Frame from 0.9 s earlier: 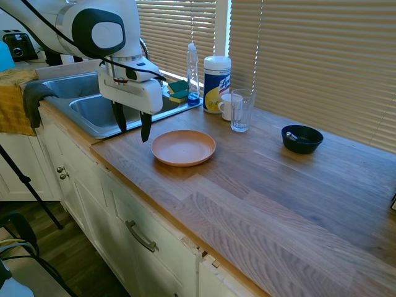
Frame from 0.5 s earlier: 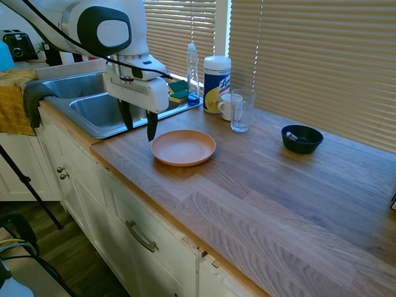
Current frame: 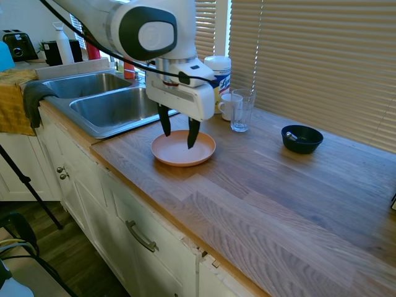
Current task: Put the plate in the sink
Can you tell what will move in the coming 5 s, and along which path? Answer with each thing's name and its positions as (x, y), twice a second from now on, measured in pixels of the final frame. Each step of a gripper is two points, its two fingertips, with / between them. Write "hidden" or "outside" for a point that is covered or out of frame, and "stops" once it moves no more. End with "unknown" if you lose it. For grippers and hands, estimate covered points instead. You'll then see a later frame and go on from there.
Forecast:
orange plate: (183, 148) (183, 148) (183, 148) (183, 148) (177, 145) (173, 144) (171, 144) (162, 129) (145, 108) (131, 93) (121, 94)
gripper: (187, 143)/(166, 132) (216, 157)/(194, 145) (213, 162)/(190, 148) (210, 160)/(188, 146) (205, 157)/(191, 148) (200, 155)/(195, 151) (198, 152)/(197, 151) (191, 144)/(191, 144) (171, 114)/(171, 114) (157, 102)/(157, 102) (139, 94)/(139, 94)

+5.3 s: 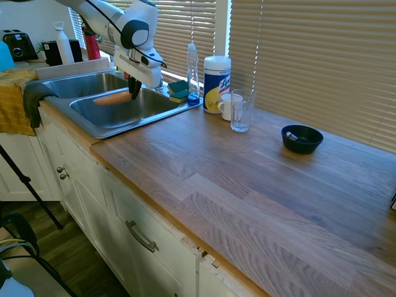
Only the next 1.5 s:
gripper: (133, 97)/(133, 97) (134, 116)/(134, 116) (136, 124)/(136, 124) (137, 121)/(134, 119)

